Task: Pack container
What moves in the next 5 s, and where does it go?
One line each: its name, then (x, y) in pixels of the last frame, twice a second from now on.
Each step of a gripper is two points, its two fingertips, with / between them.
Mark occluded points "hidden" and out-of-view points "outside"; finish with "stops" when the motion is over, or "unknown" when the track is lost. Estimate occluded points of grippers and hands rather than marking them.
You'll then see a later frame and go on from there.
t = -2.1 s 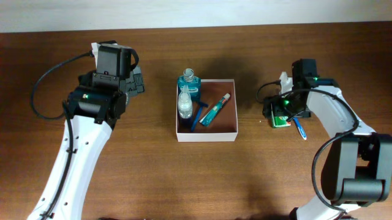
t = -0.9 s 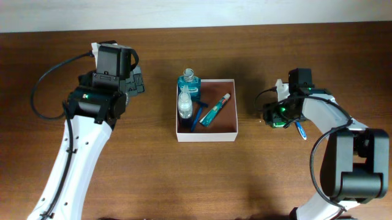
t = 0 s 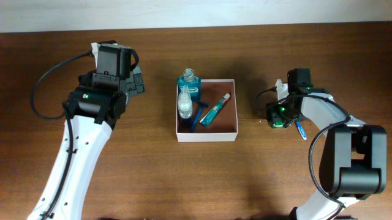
green soap box: (279, 117) (279, 119) (265, 113) (245, 108) (228, 103) (220, 104) (216, 107) (214, 121) stops
robot's right gripper: (269, 117)/(286, 116) (273, 119)/(282, 119) (261, 116)/(270, 115) (238, 108)/(248, 106) (221, 105)/(230, 104) (208, 104)/(218, 102) (208, 108)/(221, 107) (206, 104)/(230, 101) (269, 94)/(299, 95) (280, 106)/(309, 106) (273, 120)/(299, 116)

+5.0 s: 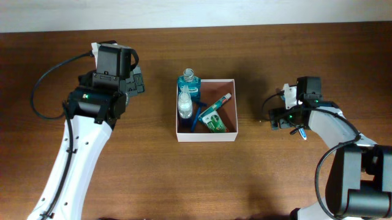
blue and white toothbrush: (293, 115) (293, 115) (293, 115) (288, 115) (284, 116) (284, 116) (284, 116) (284, 116) (271, 98) (259, 80) (230, 88)
robot's right gripper: (273, 120)/(299, 116) (265, 119)/(290, 115) (271, 118)/(296, 114) (268, 120)/(292, 117) (264, 120)/(287, 117) (277, 120)/(289, 119) (278, 115)/(290, 113) (282, 114)/(288, 114) (285, 109)/(285, 109) (257, 80)/(257, 80) (221, 88)/(221, 88)

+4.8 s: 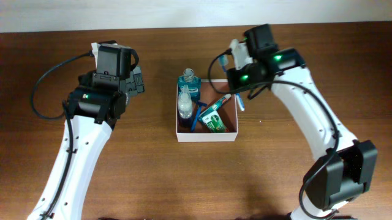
blue and white toothbrush: (232, 82) (226, 96) (220, 107) (218, 110) stops
robot's right gripper: (229, 84)/(229, 84) (221, 96)/(221, 96) (218, 102)/(223, 101) (215, 97)/(242, 90) (255, 114)/(291, 101) (295, 177)/(332, 163) (279, 165)/(313, 155) (273, 160)/(306, 144) (268, 135)/(300, 124) (268, 131)/(302, 125) (262, 139)/(294, 131)

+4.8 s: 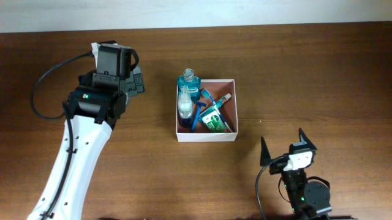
robot's left gripper: (96, 81)/(131, 75) (96, 82)/(131, 75) (96, 82)/(131, 75) (96, 82)/(132, 76) (62, 102)/(105, 90) (69, 167)/(105, 154) (84, 152)/(114, 139) (85, 145)/(114, 134) (93, 142)/(126, 138) stops

